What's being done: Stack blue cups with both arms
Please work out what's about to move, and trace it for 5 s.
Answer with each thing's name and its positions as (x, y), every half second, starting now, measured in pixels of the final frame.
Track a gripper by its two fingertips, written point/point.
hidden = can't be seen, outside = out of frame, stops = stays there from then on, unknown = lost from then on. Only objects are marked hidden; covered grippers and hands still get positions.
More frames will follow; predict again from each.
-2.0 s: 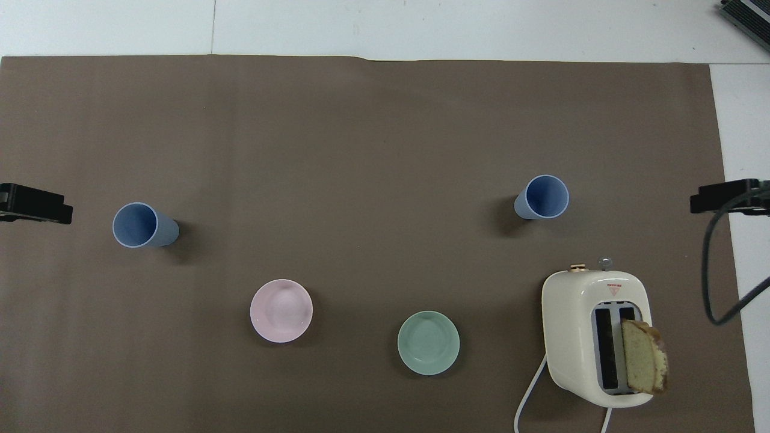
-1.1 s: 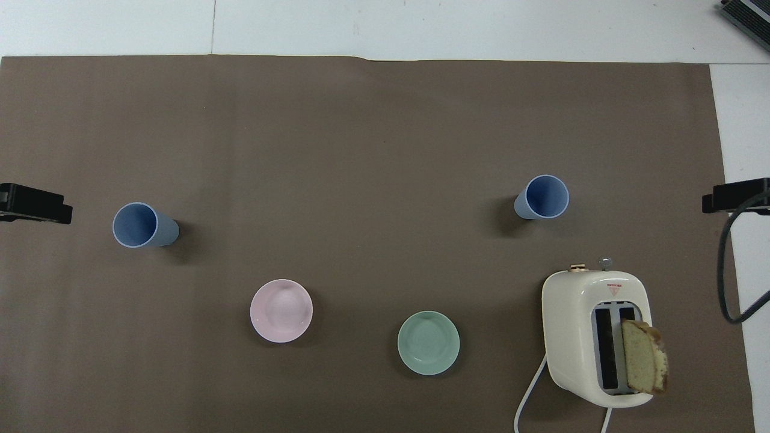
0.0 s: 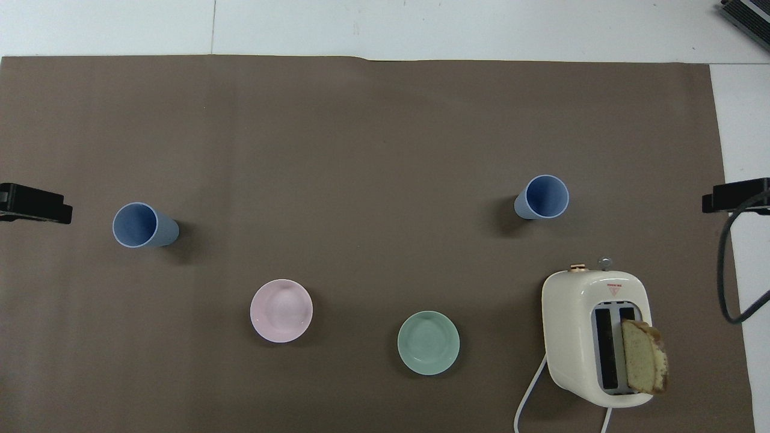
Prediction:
blue cup: (144, 226) (144, 226) (144, 226) (144, 226) (144, 226) (144, 226) (144, 226) (144, 226) (138, 198) (212, 169) (339, 201)
robot's left gripper: (58, 215)/outside (58, 215)/outside (58, 215)/outside (60, 213)/outside (93, 192)/(31, 196) (112, 213)/(60, 218) (130, 230)/(82, 235) (128, 227)/(108, 229) (113, 202)/(110, 202) (194, 175)/(191, 175) (318, 206)/(315, 206)

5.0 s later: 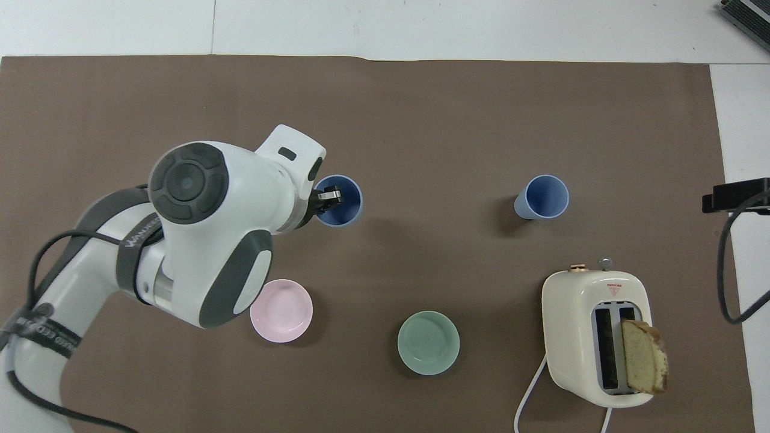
blue cup: (338, 201) (366, 206) stops
robot's left gripper: (315, 205)/(312, 206) (347, 209)/(345, 210) (351, 211)/(349, 211) (355, 191)/(320, 197) (274, 174)/(221, 179) (185, 187)/(128, 182) (126, 195)/(63, 185) (91, 204)/(20, 194) (70, 212)/outside (73, 213)/outside (75, 215)/outside
robot's right gripper: outside/(708, 204) outside/(708, 204) outside/(708, 204) outside/(708, 204) outside/(701, 206) (670, 193)/(614, 193) (610, 171)/(562, 173) (594, 182)/(549, 185) (586, 198)/(542, 201) (554, 199)/(538, 201) (544, 194)/(542, 194)

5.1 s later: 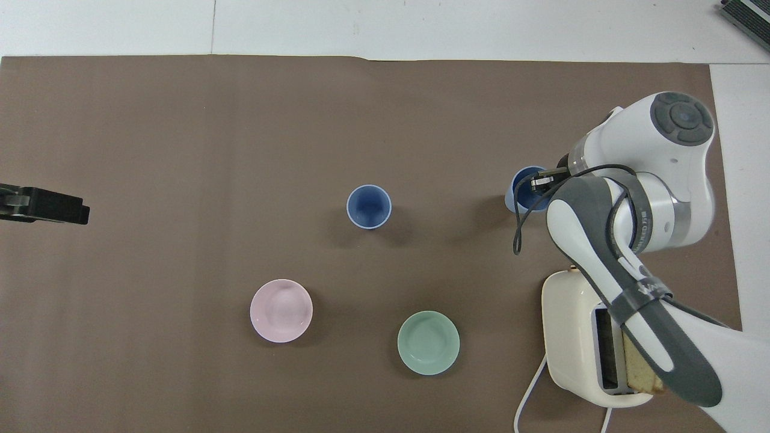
blue cup: (531, 191) (479, 167) (404, 169) (373, 179) (366, 182) (367, 186) (367, 190) (368, 200) stops
robot's right gripper: (544, 192)/(542, 192) (494, 174)/(492, 174) (424, 173)/(422, 173) (385, 186)/(383, 186) (386, 187)/(385, 187) (388, 192)/(386, 192) (388, 196)/(386, 196) (387, 206)/(385, 206) (402, 203)/(377, 203) (425, 195)/(377, 194) (493, 177)/(438, 170)

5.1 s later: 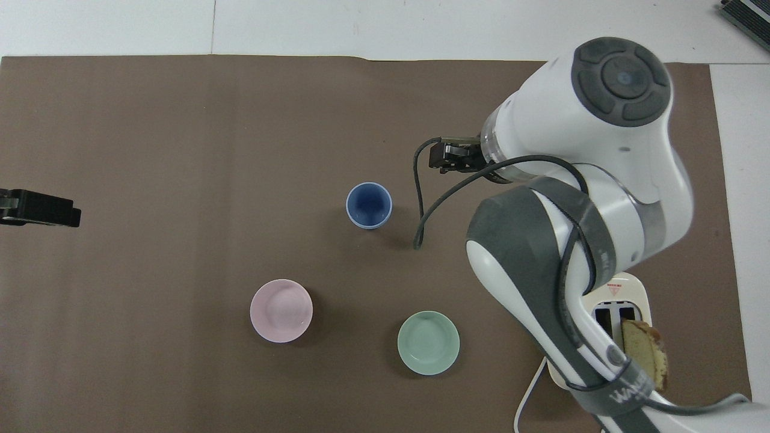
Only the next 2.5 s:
robot's right gripper: (500, 175)/(445, 168) (609, 156)/(546, 150) (721, 173)/(648, 165) outside/(715, 176) outside/(727, 179) outside/(715, 184)

